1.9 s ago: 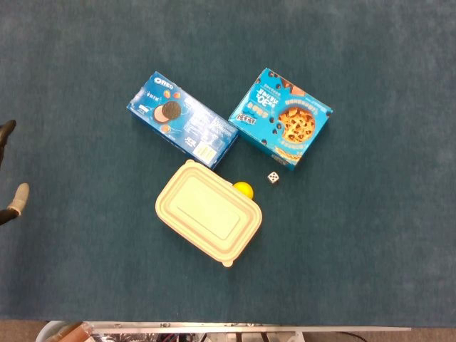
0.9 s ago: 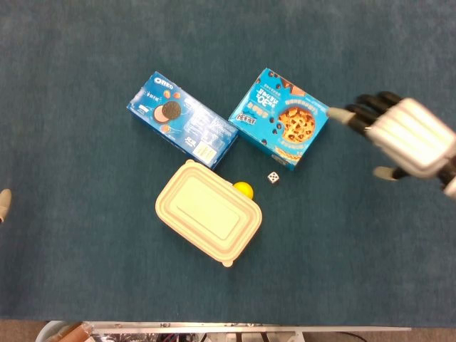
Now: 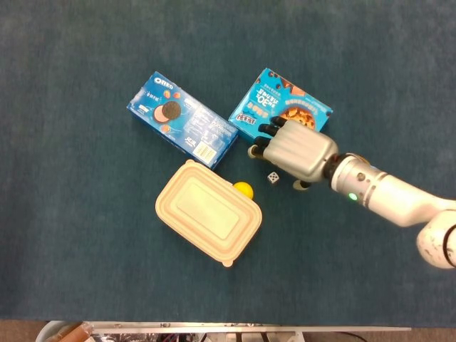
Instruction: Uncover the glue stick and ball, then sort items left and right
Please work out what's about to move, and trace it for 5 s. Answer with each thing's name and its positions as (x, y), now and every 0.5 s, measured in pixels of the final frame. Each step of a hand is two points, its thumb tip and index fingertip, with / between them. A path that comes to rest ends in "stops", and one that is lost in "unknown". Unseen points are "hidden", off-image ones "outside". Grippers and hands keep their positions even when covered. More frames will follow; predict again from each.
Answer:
turquoise chocolate chip cookie box: (281, 119) (281, 118) (296, 99) (298, 96) (299, 96) (325, 92) (339, 91) stops
right robot hand: (295, 185)/(252, 155) (294, 183)/(253, 154) (324, 171)/(286, 138) (295, 152)/(258, 115) (277, 144)/(243, 107) (303, 143)/(270, 104) (299, 156)/(262, 118) (243, 183)/(195, 144) (217, 188)/(168, 143) (209, 195)/(162, 143) (223, 206)/(173, 154)

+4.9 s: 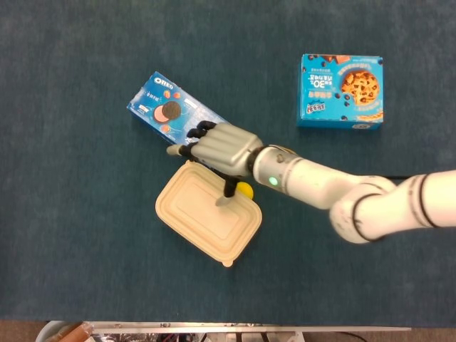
beige lidded food container: (209, 212) (209, 212) (209, 212) (222, 223) (236, 229) (236, 229) (236, 229) (238, 229) (266, 224) (313, 218) (362, 213)
yellow ball: (242, 193) (242, 193) (242, 193) (242, 193) (249, 190) hidden (249, 190) (252, 189) (268, 179) (278, 172) (278, 172)
small white die: hidden hidden hidden hidden hidden (274, 177) (274, 177) (274, 177) (285, 170) (293, 165) (293, 165)
right robot hand: (217, 204)/(168, 151) (240, 213)/(185, 160) (197, 215)/(147, 162) (216, 224)/(165, 175) (271, 227)/(217, 174) (242, 247)/(192, 215) (212, 247)/(174, 239) (210, 243)/(180, 244) (243, 237)/(214, 235) (291, 228)/(261, 224) (347, 210)/(313, 202)

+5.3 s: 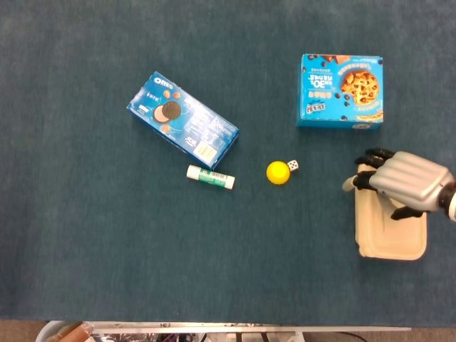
turquoise chocolate chip cookie box: (341, 91) (341, 91) (341, 91) (341, 91) (341, 91) (341, 91) (341, 91) (341, 91) (341, 91) (341, 91) (335, 84)
beige lidded food container: (391, 210) (381, 208) (381, 208) (381, 208) (381, 208) (381, 208) (381, 208) (381, 208) (381, 202) (382, 173) (395, 146)
left robot hand: outside outside (9, 208)/(0, 148) (10, 207)/(0, 147) (13, 206)/(0, 145) (13, 206)/(0, 146) (10, 209)/(0, 149) (5, 214)/(0, 154) (1, 217)/(0, 157) (3, 217)/(0, 157) (9, 215)/(0, 154)
right robot hand: (380, 199)/(345, 188) (354, 236)/(316, 230) (368, 268)/(332, 264) (389, 272)/(349, 254) (398, 272)/(349, 229) (390, 261)/(336, 208) (387, 261)/(332, 211) (388, 264)/(331, 219) (384, 253)/(327, 212) (391, 221)/(338, 175) (415, 190)/(373, 138)

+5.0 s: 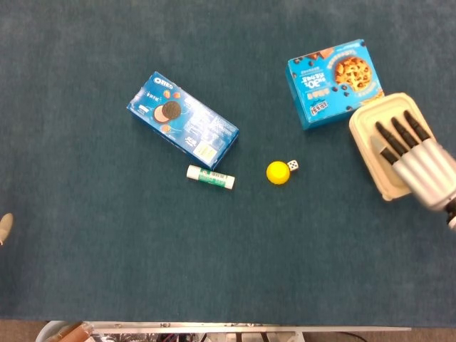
blue Oreo box: (183, 120) (183, 120) (183, 120) (183, 120) (183, 120) (183, 120) (183, 120) (185, 116) (190, 107) (192, 104) (192, 104)
beige lidded food container: (395, 146) (403, 134) stops
left robot hand: (9, 215)/(0, 154) (10, 214)/(0, 152) (11, 213)/(0, 152) (8, 213)/(0, 152) (4, 214)/(0, 154) (0, 221)/(0, 160) outside outside outside outside (27, 203)/(30, 142)
right robot hand: (415, 190)/(373, 138) (427, 171)/(390, 117) (438, 179)/(400, 126) (396, 195)/(347, 145) (351, 212)/(289, 165) (306, 216)/(238, 179) (267, 210)/(201, 176) (255, 197)/(195, 160) (258, 178)/(203, 134) (270, 169)/(215, 119) (321, 158)/(268, 100)

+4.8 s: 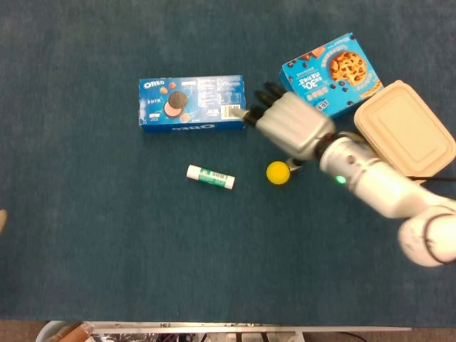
blue Oreo box: (192, 104) (192, 104) (192, 104) (192, 104) (194, 104) (200, 103) (204, 102) (204, 102) (209, 102) (223, 101) (227, 99)
left robot hand: (4, 212)/(0, 150) (61, 190)/(75, 131) (111, 168)/(114, 115) (129, 151)/(128, 105) (134, 158)/(132, 115) (165, 162)/(166, 120) (184, 160)/(187, 118) (149, 154)/(146, 112) (167, 153)/(167, 111) (196, 154)/(197, 112) (184, 147)/(184, 104)
right robot hand: (287, 164)/(233, 111) (371, 150)/(321, 83) (399, 165)/(352, 95) (409, 166)/(363, 96) (416, 167)/(371, 96) (421, 166)/(379, 93) (424, 165)/(383, 91) (417, 167)/(376, 94) (422, 166)/(381, 92) (427, 166)/(389, 91) (424, 167)/(385, 92)

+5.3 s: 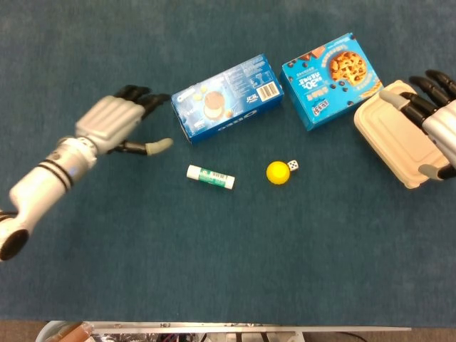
blue Oreo box: (227, 98) (227, 98) (227, 98) (227, 98) (227, 98) (227, 98) (228, 98) (228, 98) (233, 103) (243, 112) (247, 117)
left robot hand: (171, 142)/(169, 97) (166, 153)/(165, 112) (196, 162)/(199, 120) (187, 151)/(190, 105) (179, 115)/(175, 74) (185, 127)/(179, 92) (197, 136)/(195, 96) (196, 122)/(191, 83) (200, 122)/(194, 85) (208, 139)/(205, 101) (205, 138)/(204, 100)
right robot hand: (420, 168)/(380, 93) (421, 170)/(381, 95) (427, 168)/(389, 93) (429, 167)/(393, 91) (429, 167)/(393, 90) (430, 167)/(394, 90) (432, 169)/(396, 91) (434, 169)/(398, 91) (435, 169)/(400, 91) (429, 175)/(390, 99) (418, 185)/(374, 113)

